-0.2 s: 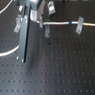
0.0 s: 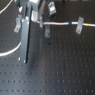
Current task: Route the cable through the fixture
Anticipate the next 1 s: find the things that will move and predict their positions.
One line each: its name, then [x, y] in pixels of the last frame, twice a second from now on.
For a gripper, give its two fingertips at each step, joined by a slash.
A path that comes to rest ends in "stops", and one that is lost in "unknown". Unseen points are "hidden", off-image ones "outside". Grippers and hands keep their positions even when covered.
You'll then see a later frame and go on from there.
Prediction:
robot gripper: [41, 25]/[41, 22] [42, 22]/[41, 20] [43, 22]/[43, 19]

